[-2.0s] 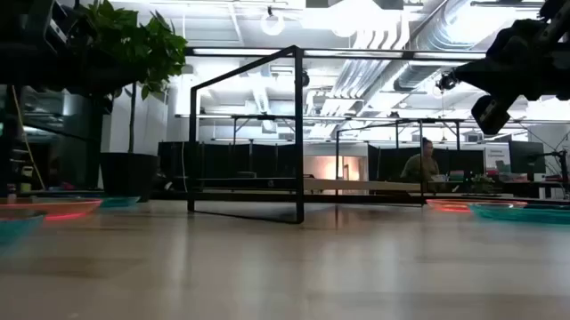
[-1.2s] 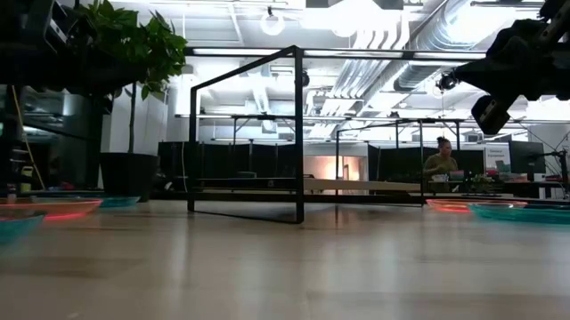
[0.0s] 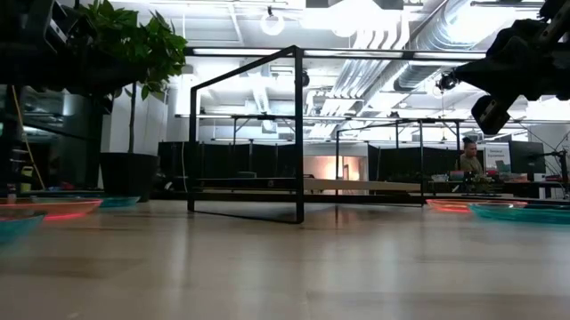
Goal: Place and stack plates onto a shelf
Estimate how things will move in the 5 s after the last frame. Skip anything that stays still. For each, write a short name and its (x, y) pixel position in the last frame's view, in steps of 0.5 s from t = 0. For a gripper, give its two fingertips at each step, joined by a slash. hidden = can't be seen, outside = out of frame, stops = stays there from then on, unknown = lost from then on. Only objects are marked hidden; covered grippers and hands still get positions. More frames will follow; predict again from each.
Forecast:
translucent orange plate: (476, 205) (476, 205) (476, 205) (476, 205) (476, 205) (476, 205) (478, 204) (492, 200) (500, 197) (490, 197) (481, 197)
robot's right gripper: (458, 76)/(458, 76) (458, 76)/(458, 76) (457, 76)/(457, 76) (440, 31)/(440, 32) (447, 124)/(462, 130) (451, 193)/(468, 190) (447, 206)/(462, 201) (454, 209)/(458, 208) (475, 190)/(475, 190) (447, 121)/(447, 121) (423, 94)/(423, 94)

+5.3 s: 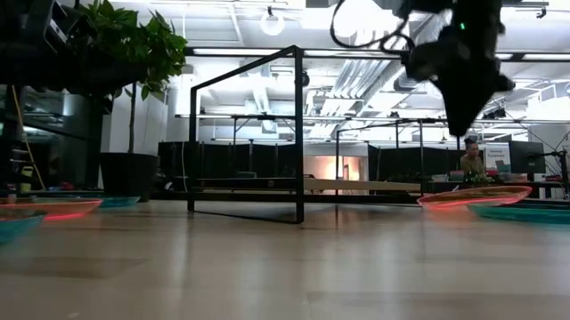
translucent orange plate: (475, 197) (477, 197) (479, 197) (484, 196) (413, 142) (358, 105) (361, 135) (365, 165) (370, 174) (374, 179) (374, 179)
translucent teal plate: (531, 213) (533, 206) (535, 199) (536, 195) (536, 205) (536, 213) stops
robot's right gripper: (455, 138)/(458, 139) (434, 188)/(448, 186) (442, 208)/(454, 200) (467, 197)/(468, 196) (430, 126)/(430, 126) (346, 100)/(346, 100) (356, 163)/(356, 163) (354, 166)/(354, 166) (358, 173)/(361, 167) (360, 114)/(367, 117) (471, 150)/(490, 159)

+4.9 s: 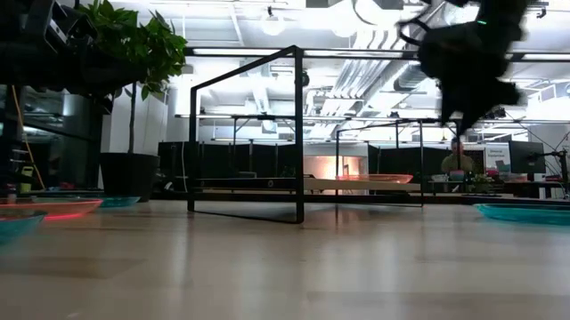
translucent teal plate: (536, 213) (536, 213) (534, 212) (527, 213) (524, 213) (524, 213) (525, 213) (531, 213) (532, 212) (513, 212) (495, 212)
robot's right gripper: (445, 129)/(460, 139) (486, 198)/(511, 196) (504, 221)/(508, 220) (481, 166)/(481, 166) (447, 124)/(447, 124) (448, 182)/(473, 187) (448, 202)/(473, 202) (461, 218)/(483, 215) (484, 210)/(484, 210) (438, 148)/(438, 148) (437, 109)/(437, 109)

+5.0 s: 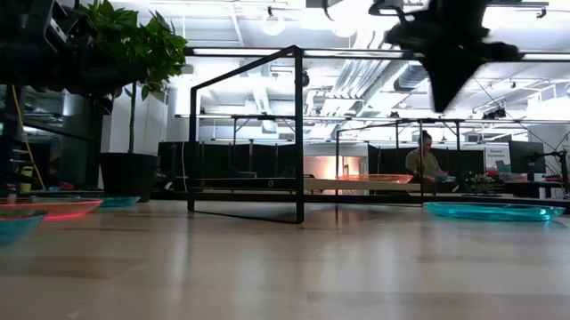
translucent teal plate: (493, 212) (493, 212) (493, 212) (487, 210) (476, 195) (450, 172) (387, 164) (325, 156) (312, 166) (313, 169) (310, 174)
robot's right gripper: (443, 113)/(443, 113) (544, 180)/(568, 182) (541, 205)/outside (537, 219)/(550, 220) (518, 184)/(518, 184) (493, 115)/(494, 115) (409, 120)/(409, 120) (360, 149)/(360, 149) (354, 160)/(355, 160) (346, 140)/(358, 154) (350, 120)/(361, 126)

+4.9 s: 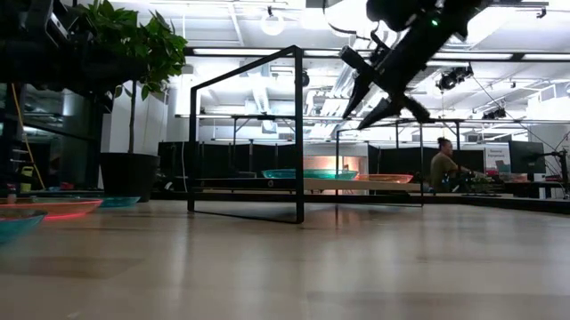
translucent orange plate: (374, 179) (374, 179) (374, 179) (371, 178) (361, 178) stops
robot's left gripper: (148, 58)/(148, 58) (148, 58)/(148, 58) (148, 58)/(148, 58) (148, 58)/(148, 58) (148, 58)/(148, 58) (148, 58)/(148, 58) (149, 45)/(149, 45) (152, 46)/(152, 46) (155, 55)/(155, 55) (145, 80)/(145, 80) (123, 138)/(128, 138)
robot's right gripper: (345, 119)/(357, 128) (364, 165)/(365, 165) (374, 171)/(374, 171) (372, 183)/(372, 183) (359, 183)/(359, 183) (363, 166)/(363, 166) (383, 99)/(383, 99) (396, 72)/(396, 72) (391, 18)/(391, 18) (391, 20)/(391, 20) (392, 30)/(392, 30)

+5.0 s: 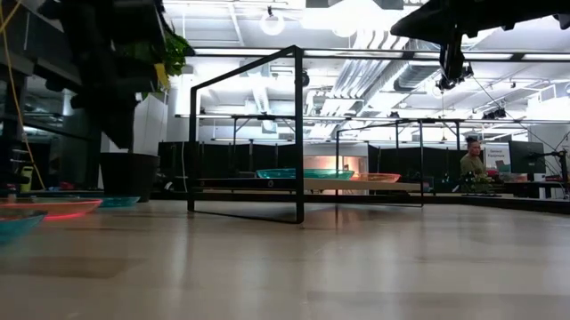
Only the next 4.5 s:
translucent teal plate: (91, 202) (91, 202) (91, 202) (94, 197) (97, 193) (112, 177) (175, 118) (238, 58) (303, 89) (315, 123)
robot's left gripper: (123, 138)/(128, 138) (108, 163)/(121, 167) (110, 183)/(124, 190) (106, 191)/(119, 200) (117, 195)/(118, 195) (138, 159)/(138, 159) (177, 83)/(177, 83) (244, 17)/(244, 17) (302, 64)/(302, 64) (307, 92)/(307, 92)

